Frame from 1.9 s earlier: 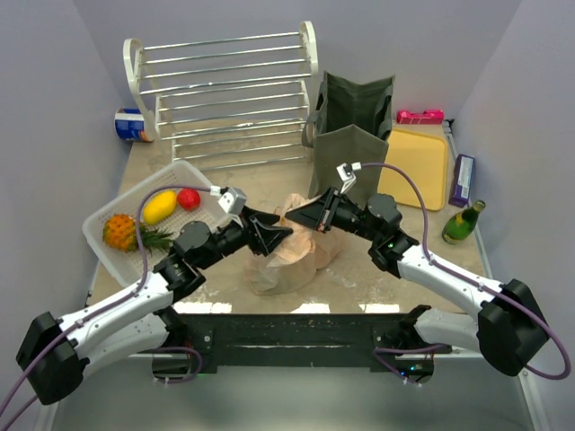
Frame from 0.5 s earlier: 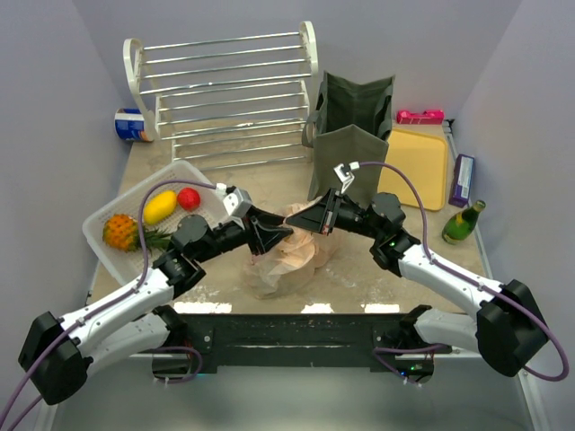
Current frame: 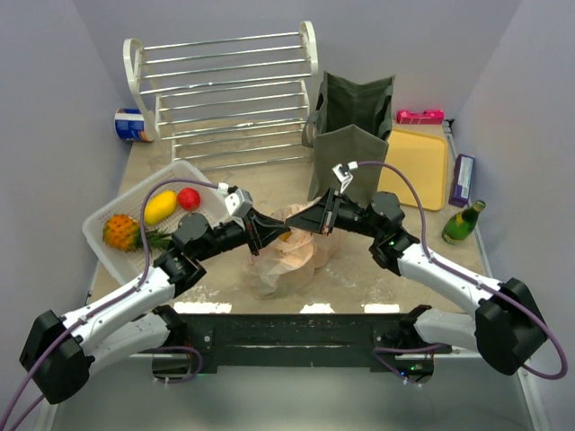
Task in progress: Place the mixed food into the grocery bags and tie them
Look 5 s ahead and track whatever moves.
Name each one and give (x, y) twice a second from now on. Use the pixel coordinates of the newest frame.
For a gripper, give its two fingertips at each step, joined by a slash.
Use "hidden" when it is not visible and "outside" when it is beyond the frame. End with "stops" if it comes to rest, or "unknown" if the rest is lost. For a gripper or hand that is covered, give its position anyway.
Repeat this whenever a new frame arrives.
robot's left gripper: (290, 226)/(290, 226) (289, 227)/(289, 227) (289, 227)/(289, 227) (290, 229)/(290, 229) (291, 229)/(291, 229) (291, 228)/(291, 228) (276, 216)/(276, 216) (247, 205)/(247, 205) (251, 211)/(251, 211) (254, 217)/(254, 217) (256, 219)/(256, 219)
robot's right gripper: (286, 221)/(286, 221) (296, 222)/(302, 221) (312, 243)/(317, 235) (316, 251)/(320, 246) (304, 259)/(308, 253) (308, 243)/(308, 243) (333, 231)/(333, 231) (346, 228)/(346, 228) (334, 230)/(345, 230) (322, 228)/(337, 242) (323, 237)/(337, 256)

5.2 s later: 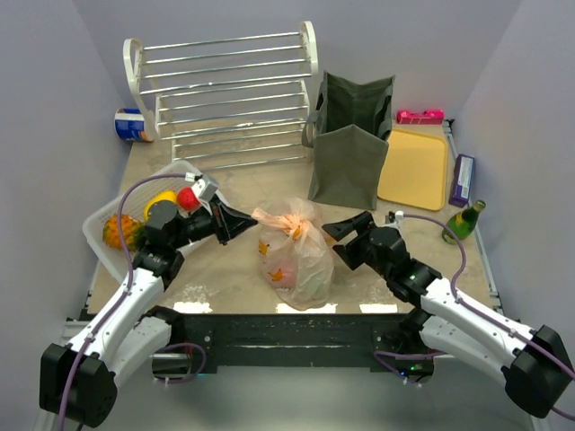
translucent peach plastic grocery bag: (296, 254) (296, 253) (296, 253) (299, 251) (300, 257) (300, 256) (300, 257) (299, 259) (302, 256) (325, 205) (378, 81)
robot's left gripper: (256, 219)/(256, 219) (257, 220)/(257, 220) (256, 219)/(256, 219) (249, 217)/(249, 217) (248, 229)/(248, 229) (208, 188)/(236, 194) (208, 172)/(237, 179) (209, 174)/(237, 182) (209, 174)/(237, 183) (201, 175)/(231, 183) (206, 177)/(234, 186)
robot's right gripper: (324, 226)/(334, 246) (319, 222)/(325, 242) (320, 227)/(320, 228) (345, 211)/(345, 212) (352, 224)/(352, 225) (347, 179)/(378, 181) (288, 224)/(314, 203) (287, 240)/(307, 214) (300, 241)/(302, 238) (312, 138)/(312, 138) (373, 30)/(374, 30)

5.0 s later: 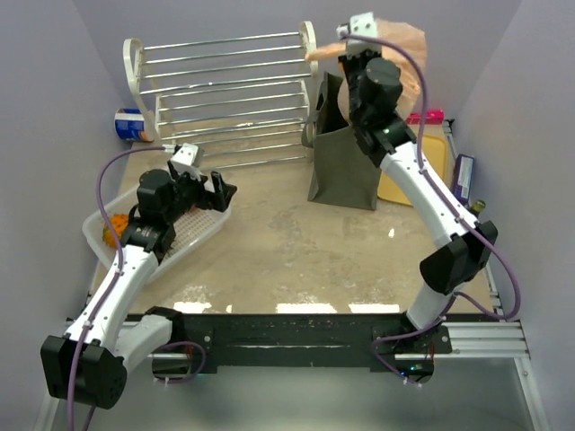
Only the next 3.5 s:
translucent peach plastic grocery bag: (382, 72) (349, 112) (352, 115) (352, 122) (352, 123) (355, 126) stops
robot's left gripper: (207, 177)/(235, 187) (231, 183)/(254, 197) (236, 185)/(258, 200) (238, 187)/(260, 202) (233, 183)/(256, 199) (208, 174)/(237, 184) (152, 151)/(185, 151) (140, 160)/(176, 159)
robot's right gripper: (365, 45)/(366, 45) (354, 95)/(355, 95) (361, 120)/(362, 120) (341, 124)/(365, 117) (335, 117)/(347, 115) (328, 116)/(359, 111) (409, 118)/(447, 124) (404, 154)/(440, 158)

